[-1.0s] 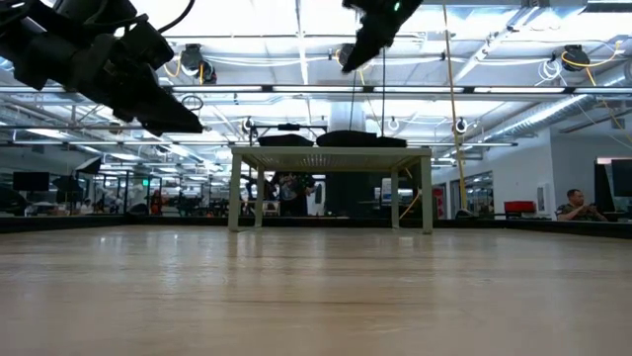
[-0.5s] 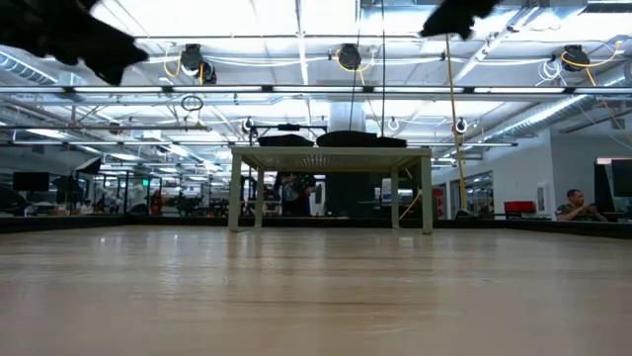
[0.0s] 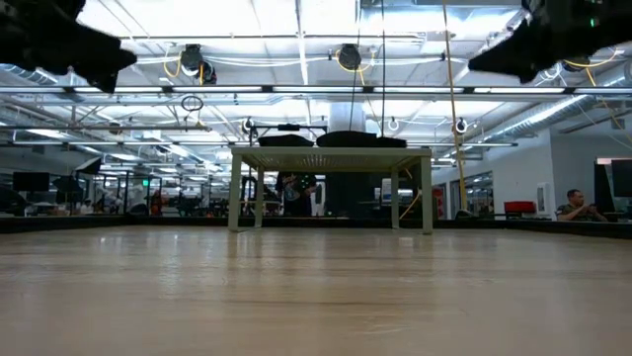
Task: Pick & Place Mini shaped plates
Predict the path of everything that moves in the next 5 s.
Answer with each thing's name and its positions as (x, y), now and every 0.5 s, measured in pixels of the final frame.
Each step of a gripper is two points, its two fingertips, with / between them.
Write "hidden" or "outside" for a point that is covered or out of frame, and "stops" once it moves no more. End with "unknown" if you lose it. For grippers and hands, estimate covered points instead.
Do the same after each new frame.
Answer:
robot's left gripper: (137, 60)/(119, 48) (150, 78)/(133, 66) (154, 104)/(139, 95) stops
robot's right gripper: (469, 62)/(468, 66) (465, 104)/(465, 104) (467, 124)/(467, 125) stops

